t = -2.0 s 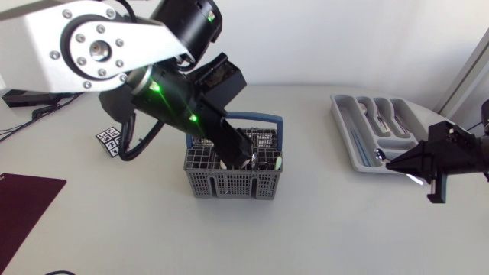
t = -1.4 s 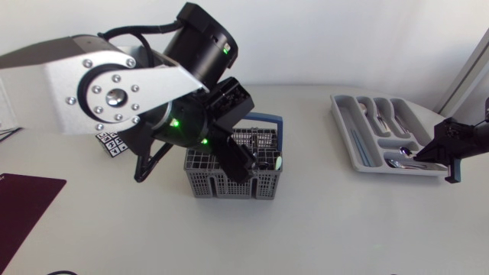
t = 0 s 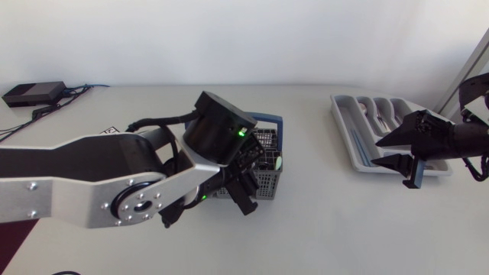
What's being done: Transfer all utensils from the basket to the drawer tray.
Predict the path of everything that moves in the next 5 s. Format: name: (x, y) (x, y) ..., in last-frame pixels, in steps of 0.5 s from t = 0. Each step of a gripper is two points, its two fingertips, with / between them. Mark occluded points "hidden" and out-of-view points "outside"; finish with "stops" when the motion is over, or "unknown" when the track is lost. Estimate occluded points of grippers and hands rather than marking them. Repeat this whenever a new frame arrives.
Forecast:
metal spoon: hidden hidden hidden hidden hidden (243, 148) (248, 137) (253, 137) (254, 138) (297, 146) (341, 154)
robot's left gripper: (236, 144)/(252, 169) (240, 147)/(254, 168) (245, 153)/(253, 165) (247, 159)/(248, 161) (243, 137)/(244, 138) (235, 110)/(236, 111) (241, 110)/(241, 111) (247, 118)/(248, 118) (248, 120)/(249, 120) (243, 112)/(253, 120) (226, 85)/(249, 101)
robot's right gripper: (370, 165)/(375, 147) (343, 178)/(348, 156) (333, 187)/(338, 163) (328, 192)/(334, 169) (323, 196)/(328, 171) (314, 187)/(321, 162) (274, 170)/(289, 145) (246, 158)/(258, 142) (249, 142)/(251, 140) (250, 150)/(250, 150) (304, 156)/(304, 156)

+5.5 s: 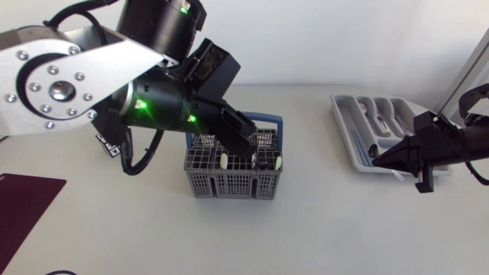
metal spoon: (385, 162) (412, 157) (411, 161) (408, 164) hidden hidden hidden hidden hidden hidden hidden
metal spoon: (254, 167) (254, 167) (254, 167) (254, 167) (255, 166) (256, 165) (257, 164) (262, 162) (268, 160) (275, 158) (281, 166)
robot's left gripper: (238, 114)/(257, 130) (240, 131)/(257, 145) (240, 140)/(257, 153) (245, 146)/(260, 157) (250, 150)/(261, 158) (254, 155)/(260, 159) (256, 157)/(256, 157) (258, 144)/(259, 144) (255, 121)/(255, 121) (272, 136)/(272, 136) (288, 161)/(288, 162)
robot's right gripper: (371, 166)/(371, 166) (403, 161)/(403, 161) (405, 164)/(405, 162) (397, 176)/(398, 155) (371, 184)/(375, 152) (359, 197)/(363, 161) (356, 202)/(360, 164) (356, 203)/(360, 164) (346, 199)/(350, 158) (300, 191)/(304, 149) (274, 194)/(274, 170)

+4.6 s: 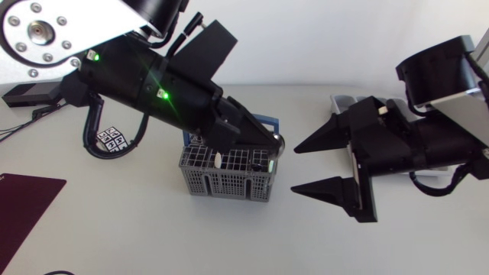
metal spoon: (276, 157) (283, 168) (283, 171) (328, 163) (373, 154) (417, 146) (423, 156) (408, 164) (408, 164) (408, 164) hidden
robot's left gripper: (279, 146)/(279, 146) (288, 162)/(288, 162) (288, 162)/(288, 162) (276, 134)/(288, 149) (254, 114)/(269, 139) (260, 144)/(269, 178) (255, 146)/(262, 182) (254, 157)/(256, 192) (257, 159)/(257, 184) (256, 163)/(256, 172) (257, 162)/(257, 163)
robot's right gripper: (290, 193)/(294, 152) (273, 191)/(274, 173) (275, 186)/(275, 184) (292, 188)/(292, 187) (369, 156)/(369, 156) (409, 157)/(409, 157) (418, 159)/(418, 159) (414, 175)/(425, 153) (400, 182)/(413, 153) (378, 185)/(390, 154) (369, 190)/(380, 159)

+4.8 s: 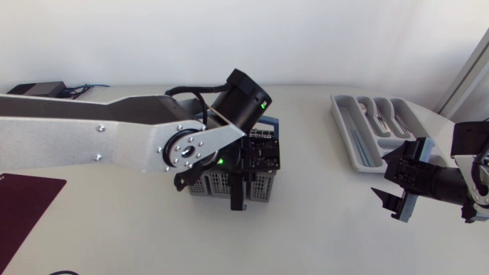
metal spoon: hidden (254, 165) (255, 156) (261, 137) (265, 135) (268, 132) (265, 134) (270, 141) (306, 148) (350, 154) (394, 161)
robot's left gripper: (258, 164)/(258, 166) (258, 156)/(258, 157) (255, 141)/(256, 143) (252, 115)/(253, 116) (254, 108)/(255, 109) (257, 111)/(258, 112) (255, 114)/(258, 116) (235, 88)/(256, 95) (193, 80)/(218, 89) (177, 111)/(198, 124) (221, 143)/(241, 164)
robot's right gripper: (371, 191)/(382, 160) (365, 190)/(376, 157) (346, 195)/(359, 158) (314, 180)/(334, 142) (270, 155)/(291, 126) (264, 137)/(270, 128) (265, 135)/(266, 134) (264, 148)/(264, 148) (328, 144)/(329, 144) (372, 156)/(372, 156) (393, 162)/(393, 161)

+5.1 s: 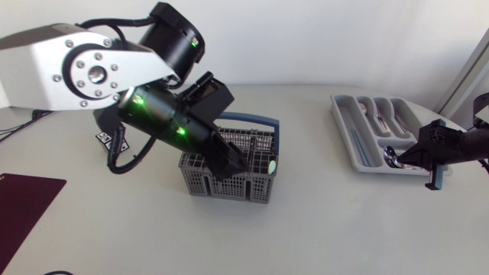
light green plastic spoon: (270, 173) (270, 173) (270, 173) (270, 173) (269, 169) (269, 159) (270, 145) (266, 138) (262, 130) (271, 126) (330, 134)
robot's left gripper: (230, 150)/(249, 171) (255, 164)/(275, 184) (263, 155)/(281, 169) (270, 160)/(278, 165) (275, 155)/(275, 155) (275, 144)/(276, 144) (273, 124)/(273, 124) (268, 106)/(269, 105) (263, 96)/(263, 96) (258, 94)/(270, 89) (203, 72)/(228, 64)
robot's right gripper: (396, 163)/(396, 162) (405, 162)/(405, 161) (405, 170)/(409, 146) (383, 170)/(389, 137) (363, 178)/(369, 143) (332, 185)/(336, 146) (289, 178)/(298, 137) (258, 157)/(269, 128) (258, 132)/(260, 128) (256, 132)/(256, 131) (311, 142)/(311, 142)

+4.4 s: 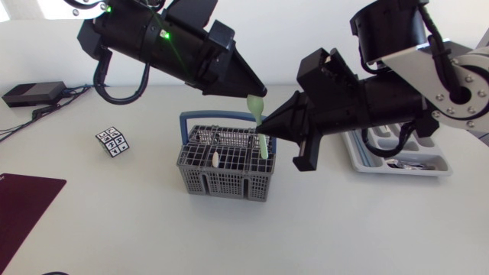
light green plastic spoon: (259, 125) (318, 132) (377, 140) (414, 148) (414, 159) (409, 167) stops
robot's left gripper: (261, 95)/(267, 92) (216, 71)/(239, 58) (168, 95)/(195, 101) (157, 121)/(182, 131) (151, 131)/(176, 143) (146, 140)/(170, 156) (145, 157)/(167, 177) (149, 163)/(165, 189) (158, 162)/(172, 186) (164, 164)/(175, 189) (170, 168)/(180, 192)
robot's right gripper: (256, 131)/(256, 130) (290, 144)/(290, 144) (388, 139)/(388, 139) (413, 154)/(414, 153) (417, 161)/(421, 152) (413, 166)/(428, 138) (333, 169)/(351, 140) (251, 164)/(273, 142) (224, 164)/(245, 150) (206, 161)/(224, 151) (207, 162)/(219, 156)

